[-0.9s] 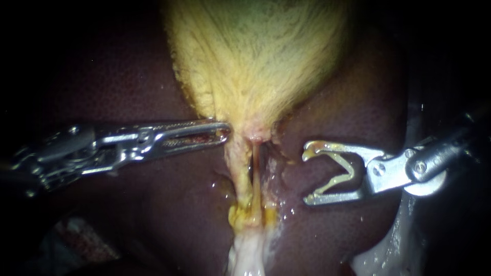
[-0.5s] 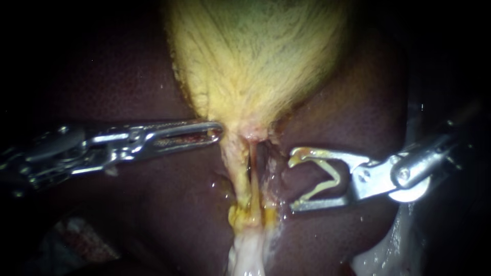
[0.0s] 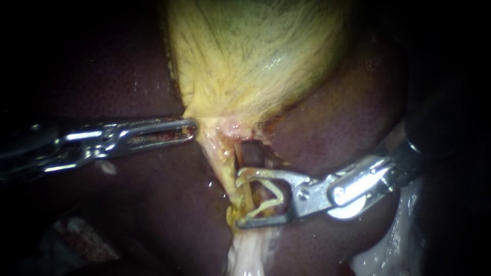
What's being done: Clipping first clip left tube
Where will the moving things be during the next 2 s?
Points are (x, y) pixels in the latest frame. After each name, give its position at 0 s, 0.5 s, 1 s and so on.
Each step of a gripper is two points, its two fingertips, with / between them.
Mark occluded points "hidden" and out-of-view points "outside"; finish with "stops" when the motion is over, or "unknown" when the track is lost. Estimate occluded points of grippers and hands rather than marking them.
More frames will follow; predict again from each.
pale yellow surgical clip: (261, 195) (257, 189) (251, 189) (243, 195) (236, 202)
left gripper: (196, 125)/(195, 133) (195, 124)/(194, 132) (198, 122)/(197, 130) (205, 120)/(204, 129) (212, 119)/(212, 127)
right gripper: (239, 174)/(238, 224) (236, 169)/(238, 215) (232, 170)/(232, 215) (224, 180)/(223, 218) (216, 193)/(214, 220)

